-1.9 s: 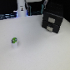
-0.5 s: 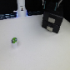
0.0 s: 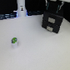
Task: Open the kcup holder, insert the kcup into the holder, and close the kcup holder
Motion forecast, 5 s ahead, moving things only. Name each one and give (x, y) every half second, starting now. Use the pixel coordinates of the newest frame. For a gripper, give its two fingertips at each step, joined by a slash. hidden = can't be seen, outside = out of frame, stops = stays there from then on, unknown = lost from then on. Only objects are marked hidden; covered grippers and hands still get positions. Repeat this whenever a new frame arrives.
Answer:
black k-cup holder drawer with grey handle: (53, 16) (53, 16) (53, 16) (53, 16) (53, 16) (53, 16) (53, 16) (53, 18) (52, 20) (52, 22) (52, 22)
robot gripper: (47, 10)/(57, 13) (48, 14)/(57, 17) (48, 18)/(56, 22) (48, 21)/(56, 24) (48, 22)/(55, 25) (48, 22)/(54, 25) (48, 23)/(54, 25) (47, 25)/(53, 28) (46, 28)/(53, 31) (45, 29)/(52, 33) (45, 30)/(52, 33)

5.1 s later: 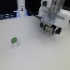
black k-cup holder drawer with grey handle: (52, 22) (52, 23) (51, 24) (51, 24) stops
robot gripper: (45, 30)/(52, 33) (45, 31)/(52, 35) (44, 33)/(52, 37) (44, 33)/(52, 38) (42, 35)/(52, 40) (39, 35)/(49, 43) (34, 36)/(41, 48) (27, 37)/(30, 51) (23, 39)/(24, 53) (21, 37)/(22, 51) (20, 34)/(21, 47)

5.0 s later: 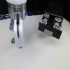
white k-cup with green lid: (15, 42) hidden (15, 42) (15, 42) (17, 38) (20, 32) (25, 26) (33, 18) (41, 10) (47, 9) (50, 9)
robot gripper: (20, 34)/(21, 47) (18, 34)/(18, 47) (16, 37)/(14, 50) (15, 40)/(14, 49) (17, 36)/(15, 44) (19, 30)/(18, 37) (23, 24)/(23, 29) (30, 17)/(33, 21) (37, 10)/(43, 12) (43, 8)/(49, 10) (46, 9)/(53, 11)

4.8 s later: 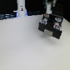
white k-cup with green lid: (49, 8) (51, 10) (51, 12) (51, 13) (51, 13) (52, 13) (53, 15) (53, 17) (52, 19) (53, 17) (53, 17)
robot gripper: (45, 8)/(52, 10) (47, 10)/(54, 12) (48, 12)/(54, 14) (47, 13)/(53, 15) (48, 13)/(54, 15) (49, 13)/(55, 15) (49, 15)/(55, 17) (50, 17)/(55, 19) (49, 18)/(55, 21) (49, 17)/(55, 20) (50, 17)/(56, 20)

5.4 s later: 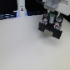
white k-cup with green lid: (52, 19) (51, 21) (51, 22) (51, 22) (51, 22) (51, 22) (51, 22) (51, 22) hidden hidden hidden
black k-cup holder drawer with grey handle: (51, 25) (51, 26) (51, 25) (51, 25) (51, 25) (51, 25) (51, 25) (51, 25) (51, 25) (52, 23) (53, 19)
robot gripper: (49, 19)/(55, 21) (48, 21)/(54, 24) (48, 19)/(56, 22) (49, 17)/(59, 21) (47, 20)/(58, 24) (45, 23)/(57, 28) (44, 26)/(57, 32) (45, 33)/(57, 38) (45, 35)/(57, 38) (47, 32)/(58, 34) (51, 28)/(60, 29)

